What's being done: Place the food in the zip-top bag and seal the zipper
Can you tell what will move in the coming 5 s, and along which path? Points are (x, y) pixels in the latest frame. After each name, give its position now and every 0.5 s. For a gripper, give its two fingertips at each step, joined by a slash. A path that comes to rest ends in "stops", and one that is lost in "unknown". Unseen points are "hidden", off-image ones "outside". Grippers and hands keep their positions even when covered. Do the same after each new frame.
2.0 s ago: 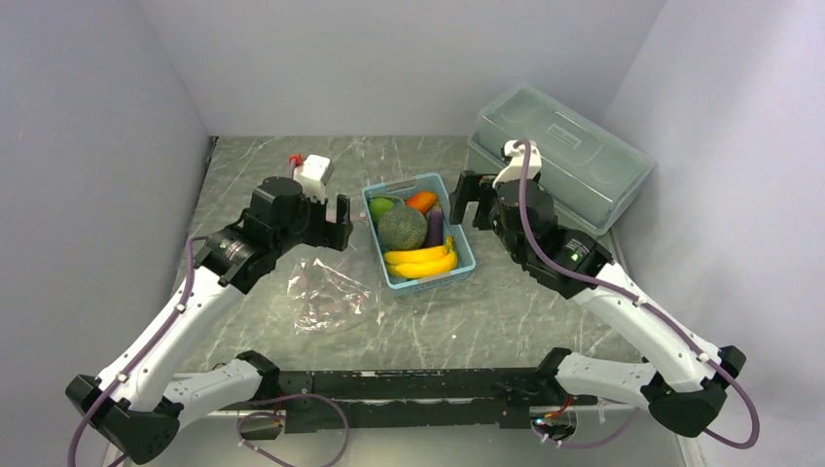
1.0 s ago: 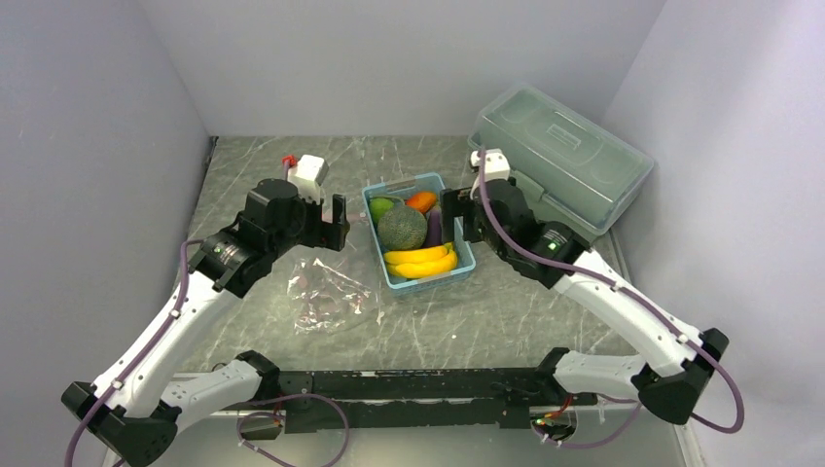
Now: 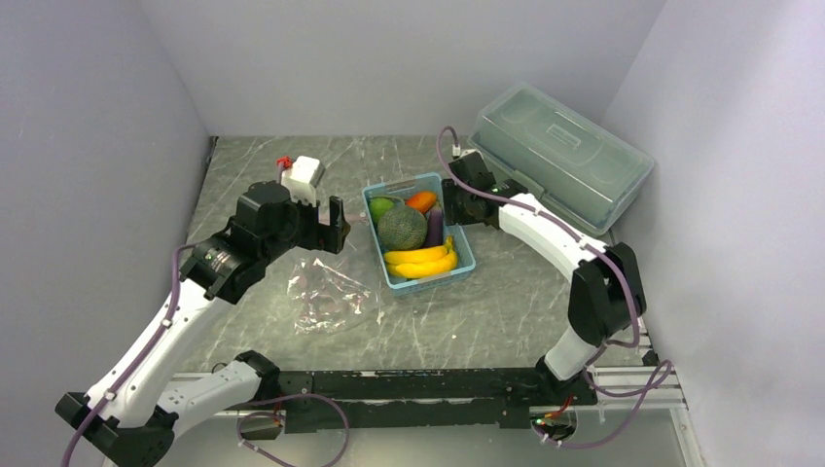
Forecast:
light blue basket: (418, 233) (418, 233) (418, 233) (415, 231) (426, 238) (440, 245) (448, 249) stops
round green melon: (402, 227) (402, 227) (402, 227) (401, 225) (411, 231) (425, 240) (433, 244) stops
yellow banana bunch: (421, 261) (421, 261) (421, 261) (417, 258) (426, 266) (439, 276) (447, 281) stops
orange fruit: (421, 203) (421, 203) (421, 203) (423, 200) (434, 207) (449, 216) (457, 221) (459, 221) hidden hidden (460, 220)
purple eggplant: (434, 228) (434, 228) (434, 228) (433, 226) (444, 235) (458, 245) (466, 251) stops
small lime-green fruit: (382, 209) (382, 209) (382, 209) (383, 204) (395, 210) (409, 216) (417, 220) stops
robot's right gripper: (449, 219)/(468, 217) (452, 225)/(462, 224) (454, 225)/(461, 224) (458, 226)/(458, 226) (466, 233)/(467, 233) (488, 248)/(488, 248) (489, 252)/(499, 251) (463, 232)/(483, 229) (415, 244)/(434, 240) (397, 259)/(414, 255) (397, 263)/(410, 261)

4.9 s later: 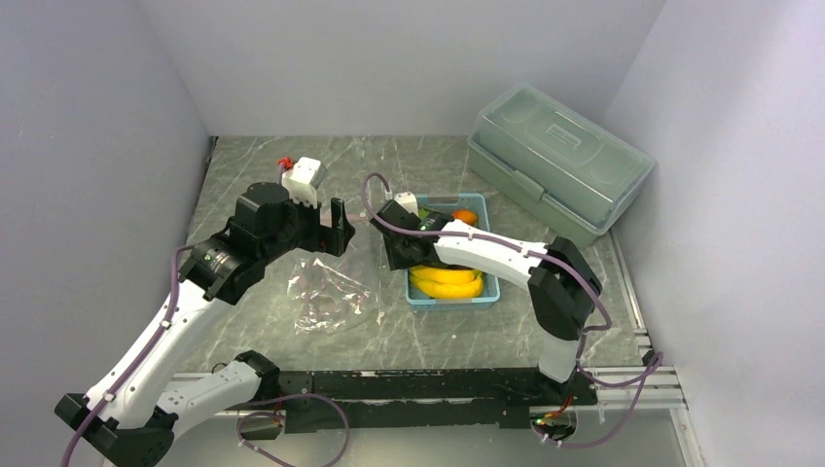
light blue basket: (450, 250) (449, 245) (460, 248) (468, 251) stops
round green melon: (434, 245) (432, 240) (443, 242) (452, 248) stops
yellow banana bunch: (447, 281) (449, 274) (463, 278) (472, 282) stops
purple eggplant: (467, 252) (465, 236) (476, 237) (485, 247) stops
robot's left gripper: (316, 218)/(354, 229) (316, 218)/(354, 229) (316, 218)/(354, 229) (316, 218)/(354, 229) (313, 218)/(352, 227) (289, 220)/(331, 223) (282, 219)/(325, 221) stops
robot's right gripper: (397, 263)/(411, 260) (407, 261)/(408, 261) (417, 262)/(417, 262) (429, 265)/(430, 265) (417, 254)/(433, 253) (378, 251)/(406, 246) (353, 274)/(385, 265) (345, 285)/(374, 276) (352, 287)/(361, 284) (354, 283)/(355, 283) (363, 274)/(363, 274)

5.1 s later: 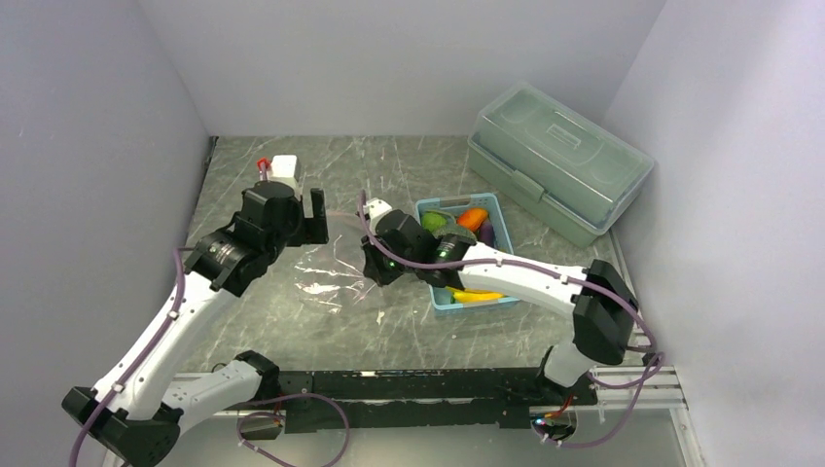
clear zip-top bag: (335, 263) (352, 263) (368, 277) (361, 301) (360, 315) (366, 317) (376, 320) (379, 319) (373, 310) (369, 304) (357, 289)
robot's left gripper: (280, 221)/(323, 221) (285, 211)/(327, 207) (299, 205)/(338, 200) (314, 218)/(349, 214) (327, 238)/(358, 237) (338, 247)/(363, 248) (339, 254)/(361, 253) (351, 253)/(362, 251) (356, 257)/(357, 257) (349, 256)/(349, 256) (334, 246)/(334, 246)
robot's right gripper: (365, 273)/(365, 273) (380, 272)/(380, 272) (401, 289)/(401, 289) (414, 312)/(414, 312) (419, 319)/(419, 319) (430, 320)/(430, 320) (446, 319)/(446, 319) (453, 318)/(453, 318) (448, 311)/(448, 311) (437, 302)/(440, 280) (413, 288)/(427, 253)

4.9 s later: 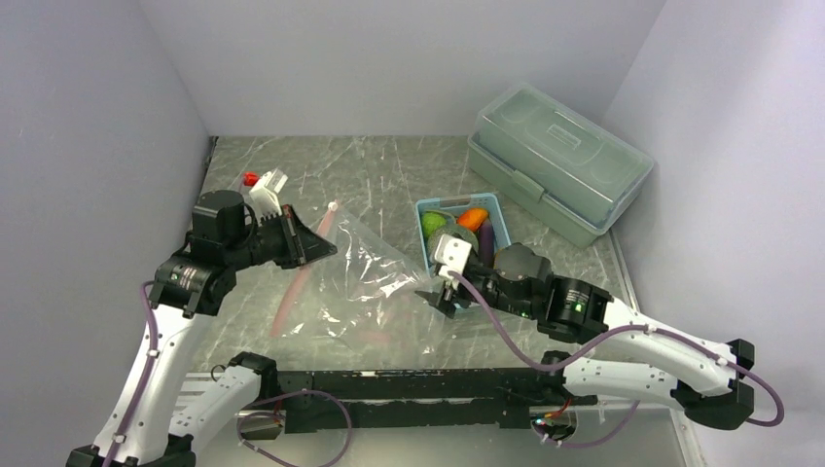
clear zip-top bag: (361, 292) (324, 268) (320, 261) (329, 265) (337, 265) (339, 264) (340, 261) (338, 256) (338, 252) stops
robot's left gripper: (335, 247)/(335, 247) (319, 235)/(319, 235) (314, 231)/(314, 231) (313, 229)/(313, 229) (317, 230)/(317, 230) (316, 227)/(316, 227) (316, 227)/(316, 227) (317, 227)/(317, 227) (304, 234)/(327, 222) (289, 244)/(317, 231) (288, 248)/(317, 236)
robot's right gripper: (416, 290)/(429, 256) (384, 275)/(406, 238) (348, 256)/(373, 235) (327, 254)/(350, 241) (307, 264)/(327, 252) (304, 269)/(320, 259) (305, 265)/(317, 258) (315, 263)/(315, 263) (324, 258)/(324, 258) (336, 251)/(336, 251) (339, 249)/(339, 249)

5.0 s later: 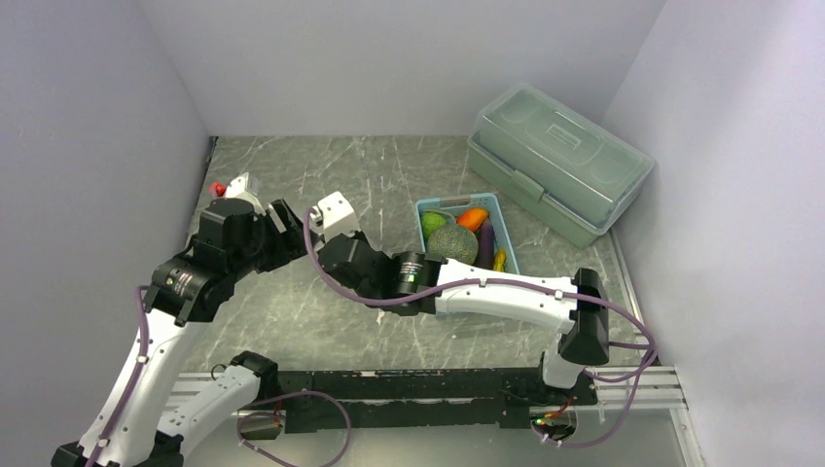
clear zip-top bag: (342, 248) (343, 246) (343, 245) (343, 244) (335, 233) (340, 233) (335, 238) (335, 235) stops
robot's left gripper: (289, 248)/(317, 236) (291, 250)/(320, 237) (308, 241)/(322, 235) (317, 239)/(318, 239) (316, 234)/(316, 234) (321, 241)/(321, 241) (320, 242)/(320, 242) (319, 242)/(319, 242) (305, 228)/(305, 228) (297, 220)/(297, 220) (292, 208)/(292, 208)
robot's right gripper: (340, 248)/(340, 248) (339, 244)/(339, 244) (338, 245)/(338, 245) (337, 242)/(338, 242) (358, 235)/(358, 235) (364, 232)/(368, 230) (339, 226)/(351, 220) (345, 230)/(347, 229) (366, 210)/(367, 210) (376, 214)/(377, 214) (365, 221)/(365, 221)

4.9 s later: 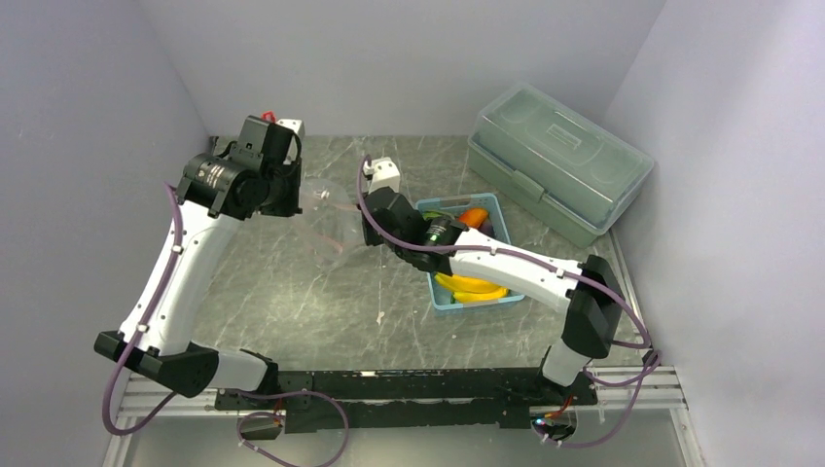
clear zip-top bag: (330, 224) (346, 243) (364, 246) (368, 235) (355, 233) (347, 238) (346, 238) (346, 238) (345, 237) (342, 239) (338, 243)
robot's left gripper: (292, 208)/(292, 208) (311, 227)/(311, 227) (324, 233)/(324, 233) (326, 224)/(326, 224) (311, 212)/(311, 212) (299, 218)/(307, 220) (298, 223)/(302, 224) (301, 225)/(301, 225) (298, 225)/(298, 225) (301, 224)/(301, 224) (309, 224)/(309, 224)
robot's right gripper: (366, 220)/(366, 220) (382, 239)/(383, 239) (407, 246)/(407, 246) (406, 241)/(406, 241) (384, 236)/(384, 236) (380, 234)/(380, 234) (378, 235)/(378, 235) (376, 234)/(376, 234) (375, 235)/(378, 235) (372, 232)/(389, 231) (391, 212)/(415, 208)

